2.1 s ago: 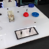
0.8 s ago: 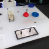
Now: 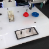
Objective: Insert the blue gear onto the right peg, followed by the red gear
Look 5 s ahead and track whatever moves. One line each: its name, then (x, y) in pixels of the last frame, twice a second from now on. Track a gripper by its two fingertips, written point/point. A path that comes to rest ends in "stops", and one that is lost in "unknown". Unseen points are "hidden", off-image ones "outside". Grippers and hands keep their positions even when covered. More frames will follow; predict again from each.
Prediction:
blue gear: (35, 14) (35, 14) (35, 14) (37, 14) (37, 14) (37, 12) (36, 12) (35, 13) (34, 19) (32, 23) (31, 27)
robot gripper with green pads: (31, 9)/(41, 8) (30, 14)/(40, 13) (32, 16)/(41, 14) (34, 16)/(40, 14) (34, 15)/(40, 14) (33, 13)/(40, 12) (31, 13)/(40, 11) (30, 15)/(40, 13) (28, 21)/(38, 19) (27, 25)/(37, 23) (26, 29)/(36, 27)

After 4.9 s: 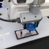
blue gear: (31, 27) (31, 28) (31, 28) (31, 29) (30, 30) (30, 31) stops
robot gripper with green pads: (26, 29)/(36, 27) (26, 30)/(36, 28) (26, 30)/(36, 28) (26, 31)/(36, 29) (25, 32)/(36, 30) (25, 31)/(37, 29) (25, 27)/(39, 24) (22, 20)/(36, 18) (20, 16)/(32, 14) (20, 15)/(31, 14) (20, 16)/(31, 14)

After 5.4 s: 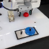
red gear: (26, 15) (26, 15) (26, 15) (27, 13) (28, 12) (30, 12) (31, 12) (33, 15) (33, 21) (33, 24) (32, 27)
robot gripper with green pads: (20, 16)/(30, 15) (20, 16)/(30, 15) (23, 16)/(29, 15) (24, 14)/(30, 13) (25, 13)/(31, 12) (26, 13)/(33, 12) (28, 14)/(35, 12) (29, 17)/(37, 16) (29, 23)/(37, 21) (29, 26)/(36, 25) (28, 29)/(36, 27)

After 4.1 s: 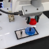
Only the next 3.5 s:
red gear: (33, 22) (32, 25) (32, 28) (32, 27) (32, 27) (31, 28) (31, 29) (31, 29)
robot gripper with green pads: (29, 24)/(37, 22) (28, 27)/(36, 25) (28, 30)/(36, 28) (28, 29)/(36, 28) (28, 29)/(35, 28) (27, 30)/(35, 28) (27, 30)/(36, 28) (26, 31)/(36, 29)

